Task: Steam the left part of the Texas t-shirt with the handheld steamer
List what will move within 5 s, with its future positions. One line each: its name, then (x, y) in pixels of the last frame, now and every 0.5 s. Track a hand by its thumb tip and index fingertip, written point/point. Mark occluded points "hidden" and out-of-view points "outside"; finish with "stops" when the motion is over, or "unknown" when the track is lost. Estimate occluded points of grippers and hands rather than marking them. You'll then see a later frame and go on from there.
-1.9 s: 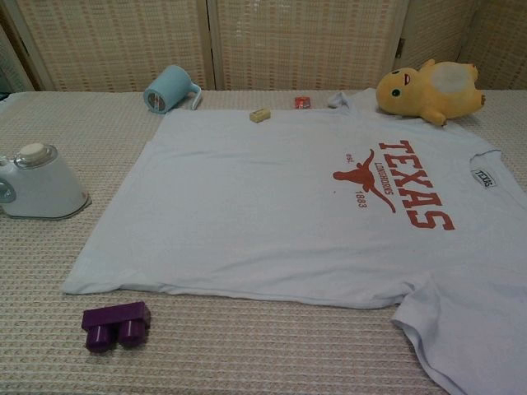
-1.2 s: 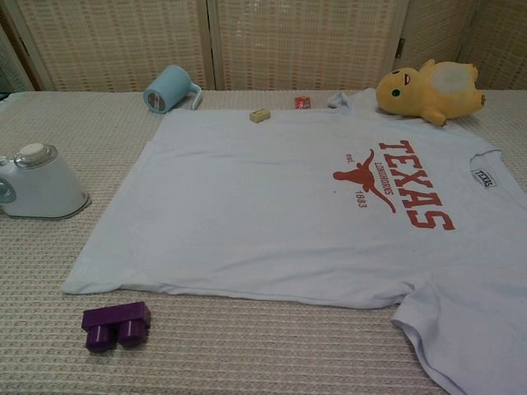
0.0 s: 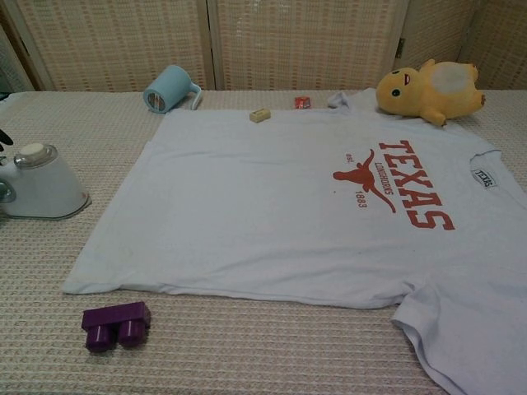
white handheld steamer: (36, 184) (36, 184) (40, 176) (64, 158) (118, 138) (160, 169) (157, 175) (137, 161) (169, 184) (145, 198) (111, 163)
left robot hand: (0, 193)/(12, 143) (4, 189)/(12, 158) (13, 182)/(15, 150) (37, 167)/(38, 130) (91, 144)/(99, 105) (136, 170)/(144, 134) (136, 176)/(142, 142) (113, 166)/(120, 131) (142, 185)/(153, 149) (118, 196)/(130, 163) (87, 169)/(94, 135)
right robot hand: outside outside outside outside (525, 225)/(497, 203) (525, 251)/(478, 227) (525, 266)/(466, 241) (525, 269)/(463, 241) (525, 270)/(465, 241) (525, 265)/(475, 240) (525, 263)/(485, 237)

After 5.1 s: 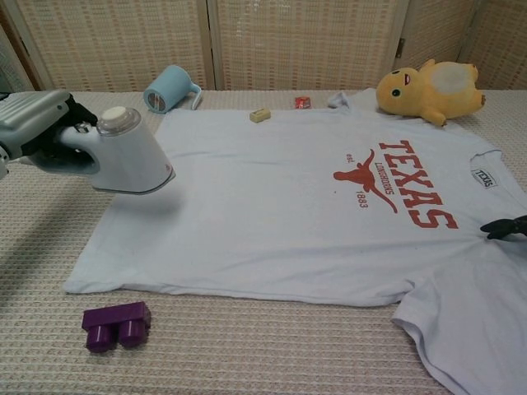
white handheld steamer: (114, 151) (181, 170) (161, 191) (103, 187) (153, 202) (209, 220) (169, 179) (107, 157) (64, 157) (56, 171) (56, 171)
left robot hand: (91, 160)/(95, 123) (156, 176)/(164, 140) (138, 197)/(146, 163) (77, 191)/(86, 157) (122, 200)/(137, 164) (179, 213)/(196, 179) (147, 177)/(158, 147) (86, 160)/(90, 130) (42, 162)/(44, 121) (33, 179)/(41, 109) outside
right robot hand: (525, 263)/(487, 237) (525, 264)/(490, 239) (525, 265)/(489, 239) (525, 264)/(490, 239) (525, 264)/(493, 239) (525, 264)/(498, 239) (525, 263)/(500, 238) (525, 259)/(502, 234) (525, 244)/(504, 217) (525, 218)/(521, 189) outside

